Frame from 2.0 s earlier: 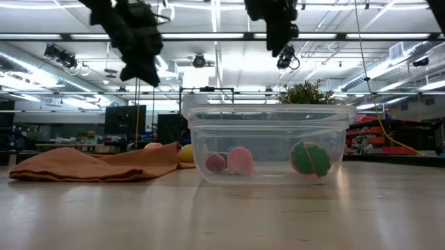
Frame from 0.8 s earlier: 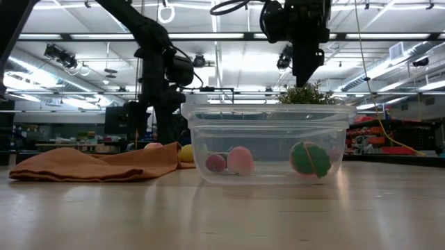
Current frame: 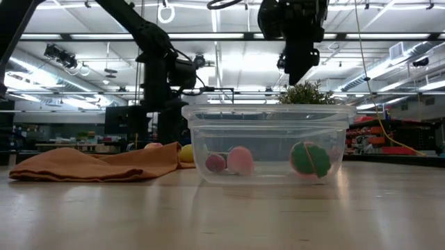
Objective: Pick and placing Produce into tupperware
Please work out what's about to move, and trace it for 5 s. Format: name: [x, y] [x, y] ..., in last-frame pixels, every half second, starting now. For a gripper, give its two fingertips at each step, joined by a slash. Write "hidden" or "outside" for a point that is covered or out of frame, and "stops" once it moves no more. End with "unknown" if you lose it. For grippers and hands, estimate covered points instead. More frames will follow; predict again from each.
orange-pink peach: [154, 152] [154, 152] [154, 152] [154, 152] [156, 149] [162, 127] [181, 86] [200, 56] [215, 58] [235, 83] [248, 91]
robot's left gripper: [146, 143]/[166, 144] [145, 150]/[165, 151] [146, 156]/[166, 158] [147, 156]/[166, 158] [150, 156]/[163, 157] [155, 135]/[167, 134] [178, 93]/[187, 86] [198, 67]/[205, 54] [213, 71]/[218, 55] [232, 99]/[240, 83] [246, 96]/[253, 81]
robot's right gripper: [288, 74]/[291, 84] [282, 73]/[285, 82] [280, 72]/[284, 82] [278, 72]/[281, 82] [277, 72]/[280, 81] [278, 72]/[281, 81] [304, 61]/[307, 70] [325, 49]/[332, 56] [326, 53]/[334, 59] [330, 54]/[336, 59] [330, 54]/[336, 59]

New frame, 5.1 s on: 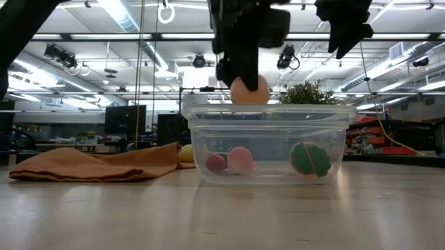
orange-pink peach: [250, 92] [257, 123] [256, 136] [255, 137] [253, 144] [251, 150] [249, 152] stops
robot's left gripper: [247, 106]/[254, 91] [251, 133]/[258, 126] [252, 144]/[261, 140] [249, 145]/[256, 145] [250, 155]/[255, 157] [245, 159]/[249, 162] [246, 159]/[251, 163] [253, 135]/[259, 133] [234, 98]/[241, 92] [218, 111]/[228, 107] [229, 108]/[238, 104]

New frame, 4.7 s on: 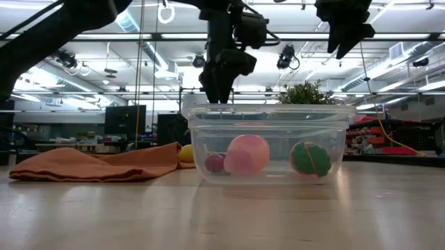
robot's left gripper: [215, 110]/[224, 107] [254, 101]/[265, 97] [315, 79]/[327, 72] [292, 79]/[300, 73] [205, 113]/[208, 110] [183, 126]/[185, 123] [188, 130]/[190, 129] [194, 128]/[194, 128] [193, 128]/[193, 127] [185, 130]/[187, 129] [181, 148]/[184, 148]
robot's right gripper: [330, 55]/[336, 59] [330, 55]/[336, 60] [339, 54]/[346, 57] [346, 49]/[353, 52] [337, 50]/[344, 54] [322, 60]/[330, 64] stops

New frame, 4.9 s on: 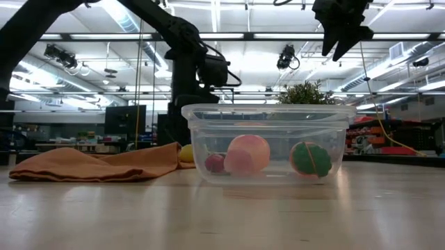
yellow lemon: [190, 154] [190, 154] [190, 154] [190, 154] [190, 154] [190, 154] [190, 154] [190, 154] [187, 142] [183, 122] [193, 94]
robot's left gripper: [181, 145]/[184, 145] [185, 150]/[189, 152] [189, 152]/[194, 155] [190, 155]/[195, 158] [191, 158]/[196, 162] [192, 158]/[196, 162] [193, 158]/[196, 161] [193, 158]/[195, 161] [185, 157]/[187, 160] [187, 128]/[189, 129] [204, 99]/[205, 95]
robot's right gripper: [324, 57]/[332, 61] [324, 57]/[332, 61] [324, 57]/[332, 61] [324, 57]/[332, 61] [324, 57]/[332, 61] [324, 57]/[332, 61] [324, 57]/[332, 61] [324, 57]/[332, 61] [324, 57]/[332, 61] [325, 58]/[333, 62] [345, 54]/[354, 57]

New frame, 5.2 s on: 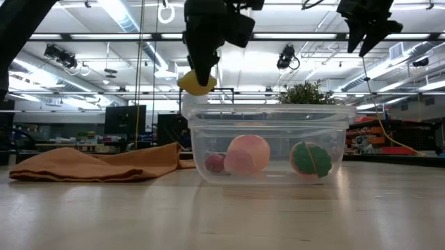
orange-pink peach: [248, 154] [268, 154] stops
yellow lemon: [197, 83] [229, 149] [218, 153] stops
robot's left gripper: [203, 94]/[203, 88] [228, 83]/[232, 70] [233, 85]/[238, 74] [256, 80]/[262, 69] outside outside outside outside [166, 17]/[166, 16] [141, 15]/[141, 15] [134, 15]/[134, 15]
robot's right gripper: [350, 54]/[358, 57] [350, 55]/[358, 58] [349, 55]/[357, 58] [349, 53]/[357, 57] [364, 43]/[373, 47] [375, 34]/[384, 38] [374, 35]/[383, 39] [373, 35]/[382, 39] [367, 40]/[377, 44] stops

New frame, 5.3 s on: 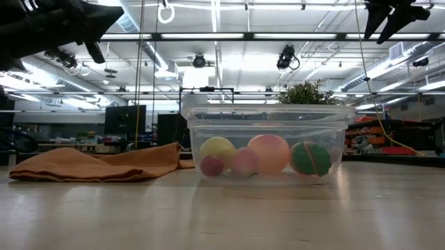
robot's left gripper: [125, 12]/[125, 12] [122, 28]/[122, 28] [114, 16]/[114, 15] [110, 12]/[110, 11] [113, 16]/[112, 16] [115, 46]/[114, 45] [112, 60]/[111, 59] stops
robot's right gripper: [366, 41]/[376, 45] [366, 41]/[376, 45] [366, 41]/[376, 45] [366, 41]/[377, 45] [366, 41]/[377, 45] [366, 41]/[377, 45] [367, 40]/[377, 44] [403, 7]/[403, 7] outside [366, 15]/[366, 15] [355, 30]/[355, 30]

